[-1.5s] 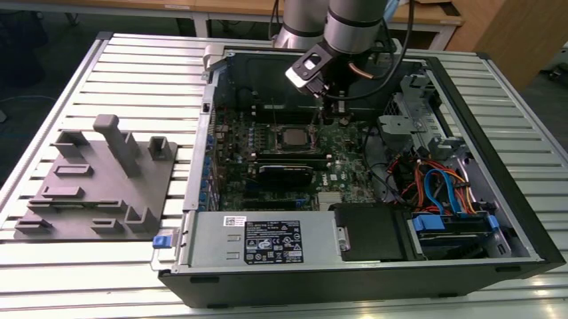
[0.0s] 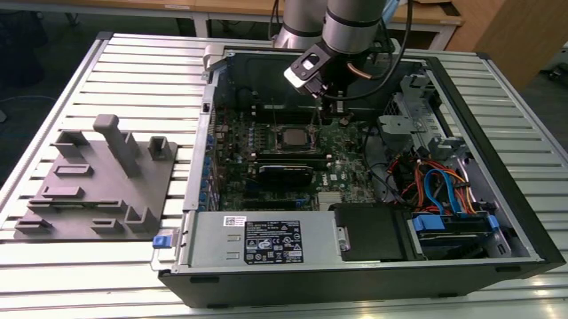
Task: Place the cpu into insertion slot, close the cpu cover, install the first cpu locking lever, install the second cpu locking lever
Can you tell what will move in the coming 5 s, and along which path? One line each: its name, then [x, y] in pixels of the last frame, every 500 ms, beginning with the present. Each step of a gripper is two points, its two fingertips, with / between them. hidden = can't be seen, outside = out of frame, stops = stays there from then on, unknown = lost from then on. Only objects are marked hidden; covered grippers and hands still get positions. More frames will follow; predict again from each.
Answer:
metal cpu socket cover: [314, 124] [313, 124] [312, 124] [305, 129] [298, 134] [295, 136] stops
gripper: [323, 130]/[323, 129] [322, 130]/[322, 129] [322, 130]/[322, 129] [321, 130]/[321, 129] [320, 130]/[320, 130] [320, 130]/[320, 130] [320, 130]/[320, 130] [316, 130]/[316, 130] [309, 132]/[309, 131] [307, 133]/[307, 133] [305, 134]/[305, 134]

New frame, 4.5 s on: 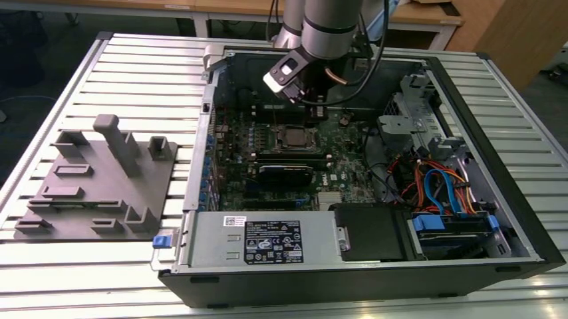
gripper: [307, 133]/[307, 133] [305, 134]/[305, 134] [302, 134]/[301, 134] [297, 135]/[297, 135] [293, 136]/[293, 136] [291, 138]/[291, 138] [287, 139]/[287, 139] stops

